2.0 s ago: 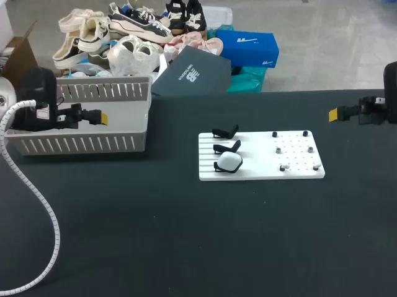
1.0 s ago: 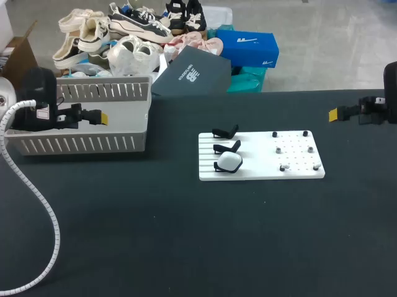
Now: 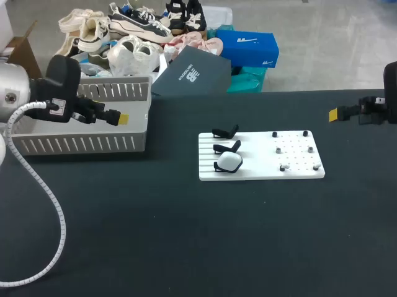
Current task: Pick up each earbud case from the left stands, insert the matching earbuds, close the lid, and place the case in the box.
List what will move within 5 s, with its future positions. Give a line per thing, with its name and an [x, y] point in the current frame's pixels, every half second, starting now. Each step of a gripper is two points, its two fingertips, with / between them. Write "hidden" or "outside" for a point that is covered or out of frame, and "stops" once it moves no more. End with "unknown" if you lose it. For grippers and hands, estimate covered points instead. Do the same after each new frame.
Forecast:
robot's left gripper: [104, 109]/[127, 119] [136, 114]/[148, 135] [162, 122]/[165, 147] [187, 131]/[190, 157] [204, 143]/[207, 162] [213, 150]/[215, 162] [217, 151]/[220, 166] [220, 154]/[223, 167] [223, 156]/[226, 169] [225, 156]/[228, 170] [225, 158]/[226, 165]

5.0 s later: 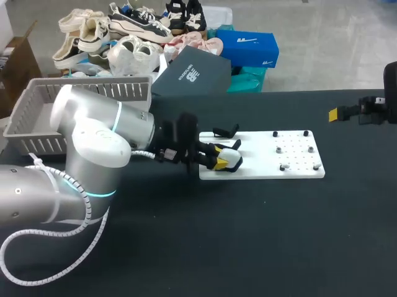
white earbud case: [229, 158] [223, 147] [221, 141] [225, 143] [226, 142] [232, 146] [245, 150] [249, 153] stops
robot's left gripper: [225, 158]/[226, 165] [220, 149]/[221, 156] [220, 140]/[219, 148] [225, 140]/[224, 149] [225, 141]/[224, 149] [226, 143]/[226, 152] [246, 149]/[246, 158] [248, 152]/[248, 160] stops
robot's right gripper: [332, 118]/[359, 120] [332, 118]/[359, 120] [332, 118]/[359, 120] [332, 118]/[359, 120] [332, 118]/[359, 120] [332, 118]/[359, 120] [332, 118]/[359, 120] [324, 127]/[351, 124] [305, 147]/[330, 138] [288, 161]/[315, 152] [273, 169]/[301, 160]

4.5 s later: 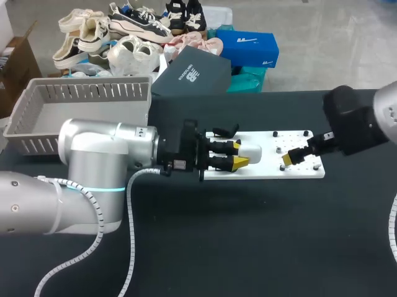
robot's right gripper: [288, 161]/[315, 152] [273, 169]/[301, 160] [263, 167]/[292, 158] [256, 164]/[285, 155] [254, 162]/[284, 153] [256, 160]/[286, 152] [255, 155]/[286, 147] [269, 137]/[302, 127] [300, 156]/[338, 145] [308, 165]/[336, 156] [313, 166]/[329, 160]

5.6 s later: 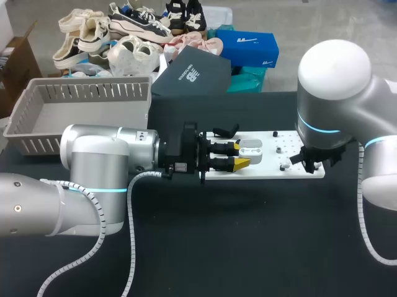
white earbud: [318, 166] [318, 165] [319, 165] [318, 159] [316, 148] hidden hidden hidden [267, 142] hidden hidden
robot's right gripper: [314, 169]/[330, 163] [315, 169]/[327, 164] [317, 168]/[323, 165] [316, 166]/[322, 164] [311, 146]/[317, 144] [297, 133]/[303, 130] [276, 144]/[283, 141] [266, 146]/[273, 143] [268, 147]/[275, 145] [265, 150]/[273, 150] [266, 149]/[273, 149]

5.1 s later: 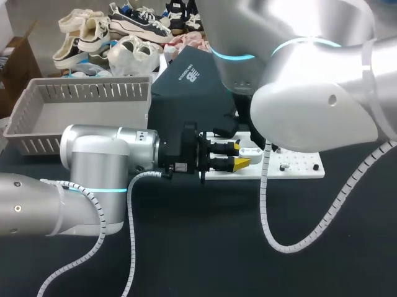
robot's right gripper: [268, 148]/[275, 149] [259, 145]/[266, 146] [261, 147]/[267, 149] [257, 141]/[262, 144] [255, 145]/[260, 147] [255, 147]/[261, 149] [256, 147]/[261, 149] [256, 147]/[261, 149] [256, 149]/[261, 151] [255, 150]/[260, 152] [248, 147]/[264, 154]

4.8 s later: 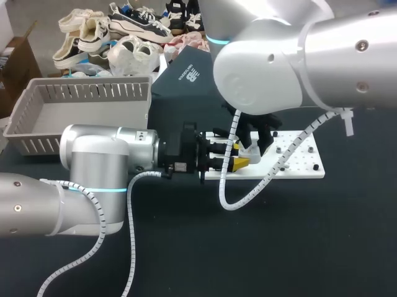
robot's right gripper: [251, 148]/[265, 155] [247, 140]/[265, 148] [269, 138]/[296, 151] [296, 141]/[323, 151] [301, 154]/[320, 161] [289, 159]/[314, 169] [286, 161]/[304, 168] [282, 163]/[298, 170] [279, 163]/[294, 169] stops

